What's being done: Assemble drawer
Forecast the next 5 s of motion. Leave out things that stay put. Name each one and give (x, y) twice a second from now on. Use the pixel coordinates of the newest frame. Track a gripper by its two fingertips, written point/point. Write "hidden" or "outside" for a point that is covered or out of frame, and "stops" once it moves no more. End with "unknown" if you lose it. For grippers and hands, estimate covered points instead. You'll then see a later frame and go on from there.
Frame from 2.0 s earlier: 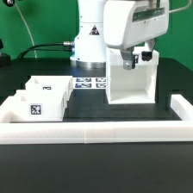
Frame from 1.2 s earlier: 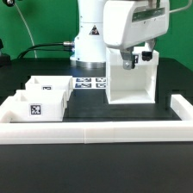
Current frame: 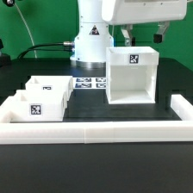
white drawer housing: (132, 75) (132, 75) (132, 75) (131, 75) (130, 76) (133, 79) (136, 88) (136, 91) (137, 89) (139, 87) (146, 87)
gripper: (132, 45)/(155, 43) (135, 47)/(161, 46) (138, 56)/(164, 54) (148, 55)/(156, 54) (151, 55)/(152, 54) (153, 57)/(155, 57) (160, 66)/(162, 66) (161, 67)/(163, 67) (164, 68)/(166, 67) (161, 67)/(163, 67) (160, 68)/(161, 68)

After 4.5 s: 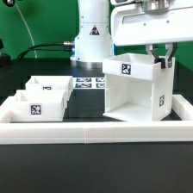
white drawer housing: (139, 87) (146, 87) (153, 87) (160, 89) (165, 93) stops
gripper: (161, 67)/(163, 67) (160, 68)/(161, 68) (159, 68)/(160, 68) (161, 70)/(162, 70) (168, 75)/(168, 76) (168, 76)/(170, 76) (164, 76)/(176, 77) (159, 69)/(177, 69) (146, 51)/(168, 44) (127, 55)/(163, 49) (107, 57)/(145, 51)

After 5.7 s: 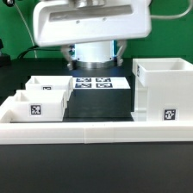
white drawer tray with knob: (39, 106) (39, 106) (39, 106) (39, 106) (39, 106) (39, 106) (39, 106) (40, 105) (41, 105) (43, 103) (46, 103)
gripper: (78, 68)/(114, 65) (71, 72)/(105, 70) (63, 82)/(95, 81) (48, 91)/(79, 91) (46, 95)/(77, 95) (47, 100)/(77, 99) (49, 106)/(78, 105) (54, 106)/(73, 105) (63, 106)/(65, 106) (63, 106)/(65, 106) (66, 98)/(68, 98)

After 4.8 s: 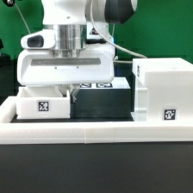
white drawer tray with knob: (44, 103) (50, 103) (55, 103) (64, 104) (78, 105) (90, 105) (92, 105) (96, 106) (98, 106) (101, 106) (108, 107)
gripper: (65, 102)/(67, 102) (66, 99)/(68, 99) (69, 99)/(71, 99) (68, 100)/(69, 99) (77, 100)/(78, 99) (81, 100)/(81, 99) (86, 99)/(86, 99) (89, 100)/(89, 99) (91, 100)/(92, 99) (96, 103)/(96, 103) (101, 104)/(101, 104)

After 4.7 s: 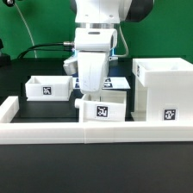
white drawer tray with knob: (103, 107) (112, 108) (121, 109) (119, 109) (118, 109) (119, 109) (121, 109) (122, 110) (120, 109) (118, 107) (117, 106)
gripper: (95, 104)/(95, 103) (107, 105)/(107, 104) (109, 105)/(109, 104) (109, 105)/(109, 104) (106, 105)/(106, 104) (108, 105)/(108, 105) (109, 105)/(109, 105) (108, 105)/(108, 104) (109, 105)/(109, 104) (104, 102)/(104, 101) (104, 103)/(104, 102)

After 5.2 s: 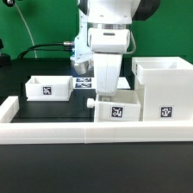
white drawer tray with knob: (117, 106) (102, 106) (106, 106) (111, 106) (113, 108) (119, 108) (120, 109) (118, 108) (119, 108) (120, 108) (121, 109)
gripper: (104, 103)/(104, 102) (92, 103)/(92, 103) (94, 103)/(94, 103) (101, 103)/(101, 102) (101, 103)/(101, 103) (109, 104)/(109, 103) (110, 104)/(110, 103) (106, 105)/(106, 104) (109, 105)/(109, 104) (109, 105)/(109, 104) (110, 105)/(110, 104)

